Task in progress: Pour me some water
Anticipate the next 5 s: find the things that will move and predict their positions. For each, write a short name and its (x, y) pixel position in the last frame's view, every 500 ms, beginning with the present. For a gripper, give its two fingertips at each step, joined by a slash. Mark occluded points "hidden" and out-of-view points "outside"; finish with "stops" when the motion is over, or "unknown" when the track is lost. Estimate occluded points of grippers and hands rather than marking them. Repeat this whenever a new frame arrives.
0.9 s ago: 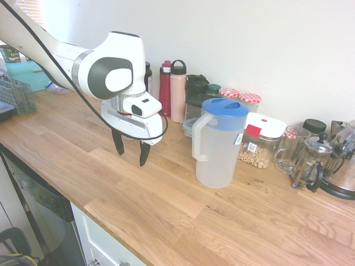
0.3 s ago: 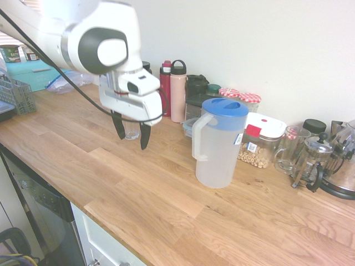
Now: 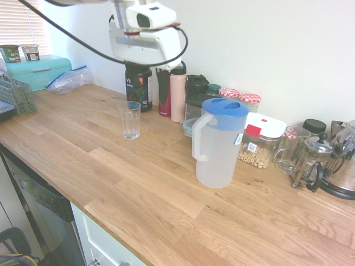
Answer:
translucent pitcher with blue lid: (219, 143) (219, 143) (219, 143) (219, 143) (219, 143) (219, 143) (219, 142) (207, 126) (176, 105) (146, 112) (131, 116)
gripper: (157, 107)/(136, 99) (194, 96)/(171, 86) (208, 116)/(185, 104) (213, 130)/(191, 117) (216, 134)/(195, 121) (212, 134)/(197, 125) (207, 131)/(201, 128) (203, 117)/(200, 116) (160, 79)/(157, 78) (137, 82)/(133, 82) (129, 91)/(125, 92)

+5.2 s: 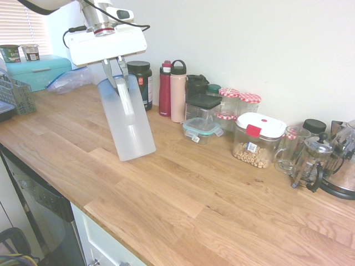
translucent pitcher with blue lid: (127, 117) (135, 120) (139, 120) (142, 120) (145, 120) (145, 118) (152, 98) (177, 115) (205, 126) (211, 132) (209, 138)
gripper: (125, 90)/(122, 91) (137, 92)/(134, 94) (142, 93)/(139, 94) (145, 92)/(142, 93) (146, 90)/(143, 92) (143, 90)/(140, 91) (155, 71)/(151, 73) (179, 96)/(175, 97) (200, 117)/(196, 117) (202, 128)/(199, 127) (200, 133)/(196, 132)

